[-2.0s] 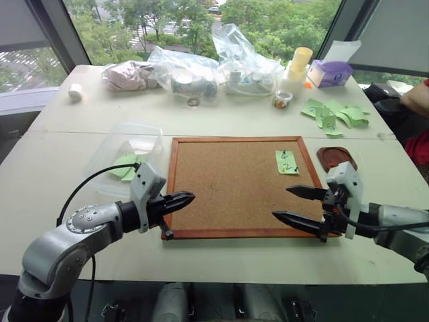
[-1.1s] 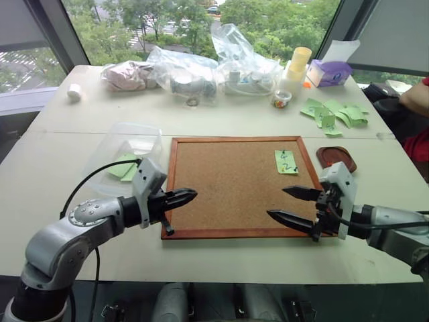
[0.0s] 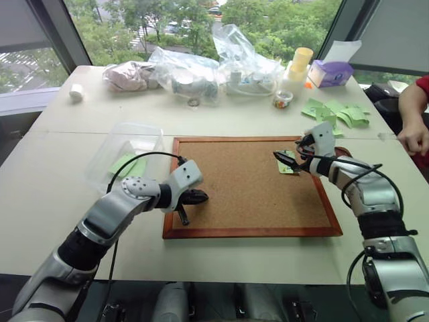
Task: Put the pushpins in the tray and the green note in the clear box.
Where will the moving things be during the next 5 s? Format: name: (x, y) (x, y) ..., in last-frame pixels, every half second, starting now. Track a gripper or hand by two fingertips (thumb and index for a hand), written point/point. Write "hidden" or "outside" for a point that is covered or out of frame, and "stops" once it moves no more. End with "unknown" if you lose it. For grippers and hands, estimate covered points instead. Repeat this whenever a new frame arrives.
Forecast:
dark pushpin: (285, 152) (286, 152) (301, 153) (321, 155) (340, 158) hidden hidden hidden hidden hidden hidden
blue pushpin: hidden hidden (297, 169) (296, 168) (296, 168) (295, 168) (295, 168) (293, 168) (293, 168) (293, 168) (302, 157)
right gripper: (273, 152)/(295, 142) (276, 152)/(287, 148) (298, 153)/(302, 151) (319, 155)/(322, 154) (339, 158)/(343, 156) (327, 156)/(348, 150) (323, 149)/(347, 146) (290, 166)/(315, 156) (285, 170)/(303, 163) (290, 168)/(296, 165) (300, 156)/(303, 155)
human hand: (399, 139)/(410, 154) (399, 139)/(411, 155) (396, 135)/(406, 150) (392, 129)/(401, 143) (388, 124)/(395, 137) (387, 124)/(395, 138) stops

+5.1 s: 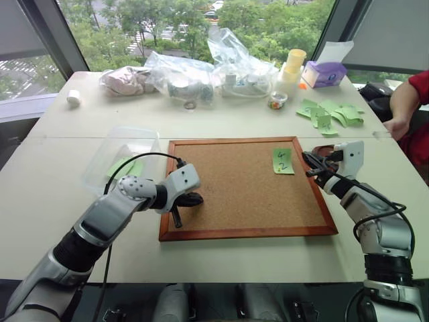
green paper note: (283, 161) (283, 161) (284, 161) (284, 161) (284, 161) (283, 161) (283, 161) (284, 157) (288, 139) (282, 135) (273, 135)
blue pushpin: (304, 154) (337, 141) (335, 149) (332, 152) hidden (330, 154) (330, 154) (329, 154) hidden hidden hidden
yellow pushpin: (278, 170) (278, 170) (279, 170) (279, 170) (279, 170) (279, 170) (278, 170) (279, 165) (282, 149) (278, 148) (270, 149)
left gripper: (204, 201)/(202, 198) (204, 201)/(202, 198) (204, 201)/(202, 198) (204, 201)/(202, 198) (204, 201)/(202, 198) (204, 201)/(202, 198) (204, 201)/(202, 198) (204, 201)/(202, 198) (209, 192)/(204, 188) (239, 153)/(225, 145) (279, 130)/(271, 128)
right gripper: (302, 154)/(305, 152) (336, 140)/(339, 139) (333, 146)/(343, 144) (329, 147)/(348, 145) (286, 158)/(310, 146) (266, 169)/(287, 160) (269, 169)/(280, 165) (276, 164)/(280, 162) (280, 148)/(284, 145) (276, 148)/(279, 145) (268, 149)/(270, 145)

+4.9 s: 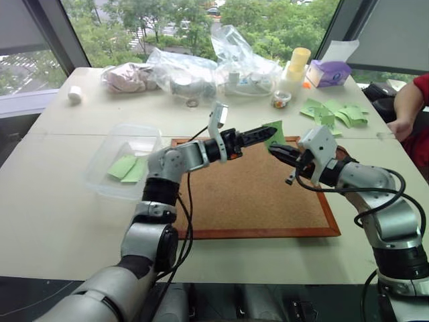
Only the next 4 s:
green paper note: (273, 135) (269, 134) (260, 143) (249, 146) (243, 158) (241, 162) (240, 160) (193, 119) (122, 133)
yellow pushpin: (271, 149) (265, 148) (270, 134) (338, 125) (340, 145) hidden hidden hidden hidden
left gripper: (277, 130)/(268, 127) (286, 129)/(282, 129) (272, 140)/(270, 138) (266, 145)/(264, 143) (260, 158)/(258, 156) (258, 163)/(256, 161) (257, 162)/(255, 160) (204, 115)/(202, 113) (123, 132)/(121, 130)
right gripper: (269, 149)/(271, 146) (263, 148)/(266, 144) (268, 134)/(270, 131) (336, 124)/(339, 121) (338, 144)/(341, 142) (327, 151)/(343, 148) (329, 140)/(356, 134) (294, 129)/(320, 115) (239, 181)/(248, 152)

